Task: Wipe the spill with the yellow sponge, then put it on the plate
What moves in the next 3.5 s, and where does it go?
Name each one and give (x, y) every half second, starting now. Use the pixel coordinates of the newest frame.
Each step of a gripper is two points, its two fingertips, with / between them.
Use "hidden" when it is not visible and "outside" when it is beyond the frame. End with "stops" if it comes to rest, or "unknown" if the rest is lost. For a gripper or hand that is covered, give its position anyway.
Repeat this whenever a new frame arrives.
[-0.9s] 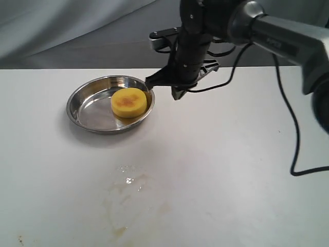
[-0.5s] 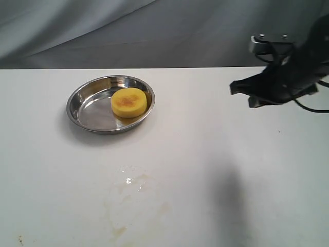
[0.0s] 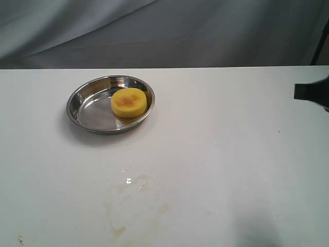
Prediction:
robot's right gripper: (314, 92)/(314, 92) outside outside outside outside outside stops

